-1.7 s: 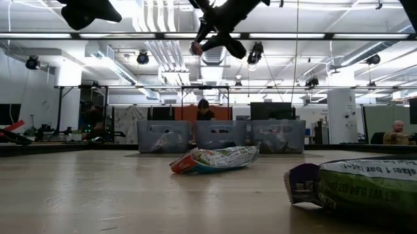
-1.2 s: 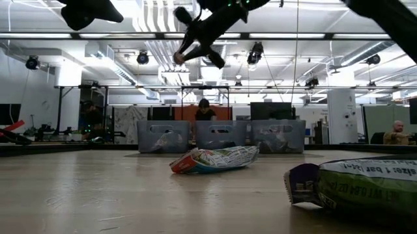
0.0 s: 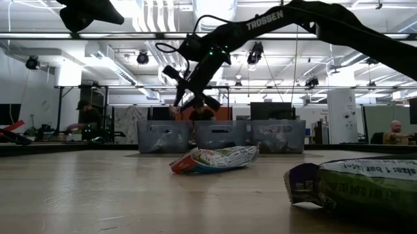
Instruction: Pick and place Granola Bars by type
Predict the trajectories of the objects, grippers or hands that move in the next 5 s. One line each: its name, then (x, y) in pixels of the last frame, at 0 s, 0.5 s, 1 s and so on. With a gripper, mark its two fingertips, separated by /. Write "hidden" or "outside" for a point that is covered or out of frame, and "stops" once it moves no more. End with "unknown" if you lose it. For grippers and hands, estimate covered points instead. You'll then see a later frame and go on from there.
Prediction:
red and white granola bar: (175, 110) (169, 137) (167, 142) stops
robot's left gripper: (124, 21)/(124, 21) (124, 21)/(124, 21) (126, 21)/(126, 21) outside outside outside outside (209, 20)/(214, 5) (217, 12)/outside (214, 37)/(228, 10) (209, 95)/(232, 78)
robot's right gripper: (173, 109)/(176, 111) (169, 107)/(178, 114) (196, 35)/(197, 38) outside outside outside outside outside outside outside outside

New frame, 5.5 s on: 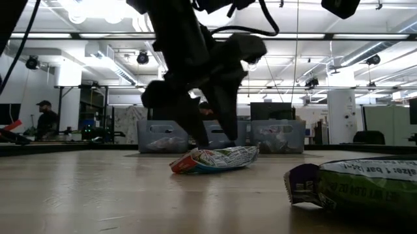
red and teal granola bar: (215, 159) (215, 159) (214, 159) (210, 155) (214, 128) (201, 61) (187, 63) (181, 73) (176, 87) (172, 101) (168, 115)
robot's left gripper: (204, 142)/(229, 136) (211, 163)/(236, 159) (206, 168)/(227, 167) (209, 168)/(218, 167) (219, 135)/(224, 133) (207, 65)/(210, 63) (191, 65)/(194, 64) (186, 75)/(189, 74) (173, 92)/(177, 92) (172, 116)/(176, 116) (170, 120)/(174, 120)

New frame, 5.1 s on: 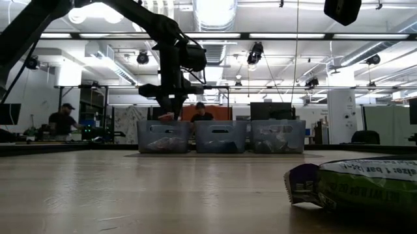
red and teal granola bar: (167, 118) (165, 127) (164, 137) stops
green oatmeal raisin granola bar: (371, 187) (371, 187) (371, 187) (371, 187) (371, 187) (371, 187) (371, 187) (371, 187) (371, 187) (378, 182) (379, 183)
robot's left gripper: (170, 120)/(174, 120) (164, 119)/(172, 119) (191, 72)/(191, 72) outside outside outside outside stops

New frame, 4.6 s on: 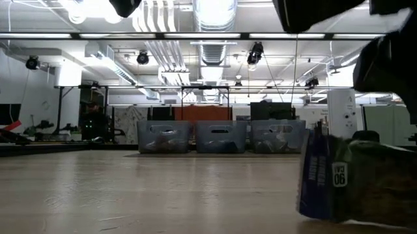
green oatmeal raisin granola bar: (379, 181) (379, 184) (379, 186) (379, 186) (383, 146) (368, 6) (272, 18) (241, 60) (235, 86) (229, 109) (222, 135)
robot's right gripper: outside outside outside outside outside outside (261, 24)/(263, 29) (233, 67)/(236, 69) (231, 86)/(234, 87) (222, 111)/(225, 112) (215, 123)/(219, 125)

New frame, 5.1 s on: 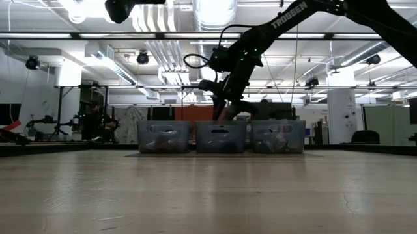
robot's left gripper: outside outside (165, 1)/(165, 1) (165, 1)/(165, 1) outside outside outside (134, 12)/(134, 12) (133, 17)/(133, 17) (123, 30)/(123, 30) (112, 38)/(112, 38)
robot's right gripper: (214, 123)/(220, 126) (211, 120)/(220, 124) (213, 72)/(213, 73) outside outside outside outside outside (315, 3)/(315, 3) (324, 20)/(324, 20) (331, 24)/(331, 24)

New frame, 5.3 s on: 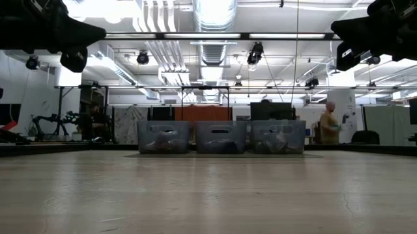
robot's left gripper: (109, 42)/(109, 42) (108, 46)/(108, 46) (108, 53)/(108, 53) (105, 62)/(105, 62) (102, 68)/(102, 68) (103, 60)/(103, 60) stops
robot's right gripper: (331, 27)/(331, 27) (331, 27)/(331, 27) (331, 27)/(331, 27) (332, 24)/(332, 24) (337, 21)/(337, 21) (340, 16)/(340, 16) (340, 16)/(340, 16) (339, 19)/(339, 19) (329, 37)/(329, 37) (328, 56)/(328, 56) (328, 57)/(328, 57)

